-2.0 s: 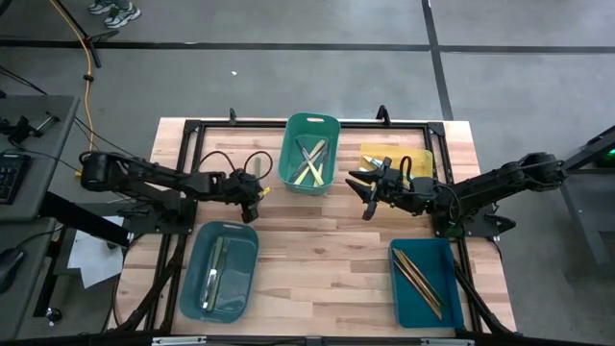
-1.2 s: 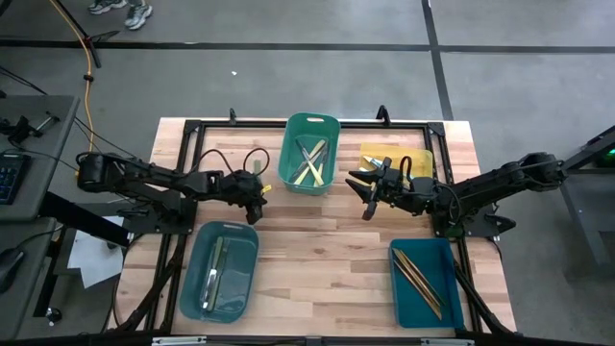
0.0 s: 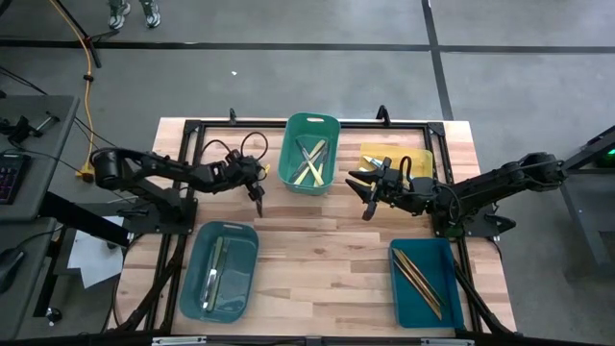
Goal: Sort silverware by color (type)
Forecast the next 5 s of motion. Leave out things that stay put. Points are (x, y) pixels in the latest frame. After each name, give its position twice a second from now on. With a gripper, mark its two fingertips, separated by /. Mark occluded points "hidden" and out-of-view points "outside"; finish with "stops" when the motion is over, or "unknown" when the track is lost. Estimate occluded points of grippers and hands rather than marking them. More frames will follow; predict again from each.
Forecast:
green-handled knife: (258, 192) (264, 209) (268, 224) (269, 234) stops
robot's left gripper: (258, 172)/(258, 172) (263, 186)/(263, 186) (269, 203)/(269, 203) (273, 209)/(273, 209) (283, 210)/(283, 210) (270, 200)/(270, 200) (270, 199)/(270, 199) (278, 215)/(278, 215) (291, 226)/(291, 226) (288, 224)/(288, 225) (282, 220)/(286, 228)

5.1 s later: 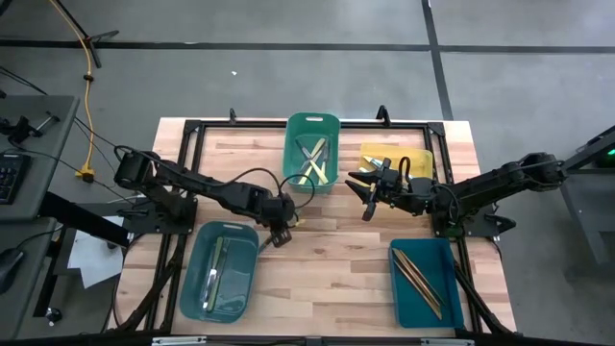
green-handled knife: (270, 238) (270, 238) (269, 236) (269, 235) (270, 230) (273, 231) (283, 232) (285, 225) (279, 213) (274, 201) (265, 201)
robot's left gripper: (282, 219)/(286, 228) (282, 218)/(286, 227) (278, 220)/(281, 229) (275, 222)/(279, 230) (276, 224)/(277, 226) (277, 225)/(278, 227) (301, 227)/(302, 228) (307, 226)/(308, 228) (300, 209)/(300, 211) (278, 196)/(278, 198) (266, 196)/(266, 199)

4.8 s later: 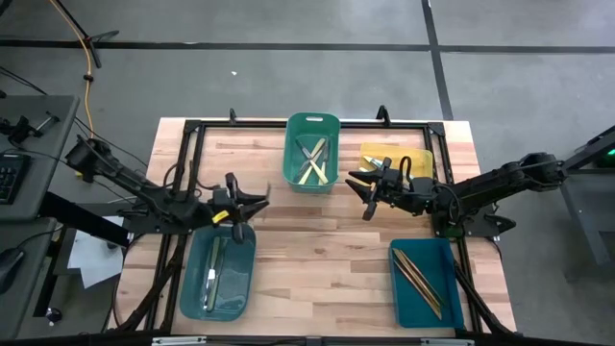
green-handled knife: (266, 202) (262, 199) (263, 202) (234, 261) (229, 273) (230, 273) (225, 281) (220, 283) stops
robot's left gripper: (269, 199)/(269, 201) (263, 196)/(264, 198) (264, 198)/(264, 201) (238, 264)/(237, 267) (227, 276)/(225, 278) (232, 272)/(229, 276) (232, 271)/(229, 276) (267, 238)/(267, 242) (296, 212)/(296, 212) (278, 197)/(278, 197) (264, 189)/(264, 189)

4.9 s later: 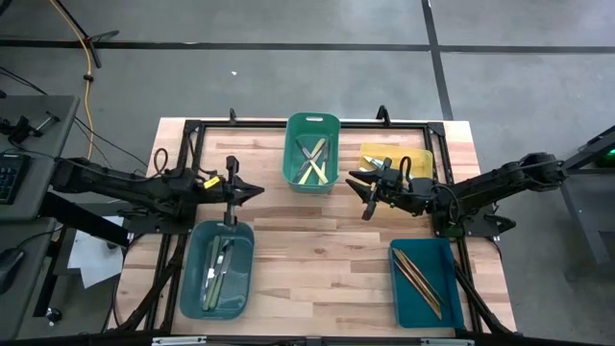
robot's left gripper: (265, 190)/(265, 190) (262, 179)/(262, 179) (263, 180)/(263, 180) (263, 180)/(263, 180) (262, 183)/(262, 183) (252, 182)/(252, 182) (247, 188)/(247, 188) (249, 199)/(249, 199) (249, 203)/(249, 203) (243, 193)/(243, 193) (244, 191)/(244, 191)
robot's right gripper: (345, 180)/(348, 173) (348, 178)/(351, 171) (373, 184)/(376, 177) (371, 187)/(372, 180) stops

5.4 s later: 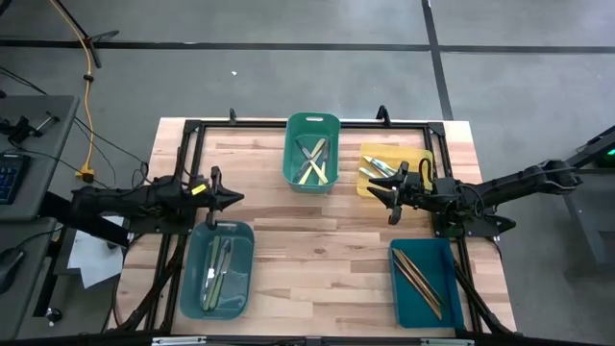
robot's right gripper: (367, 187)/(369, 181) (367, 188)/(368, 181) (372, 184)/(372, 183) (381, 187)/(381, 187) (385, 188)/(385, 188) (387, 195)/(387, 195) (386, 199)/(386, 199) stops

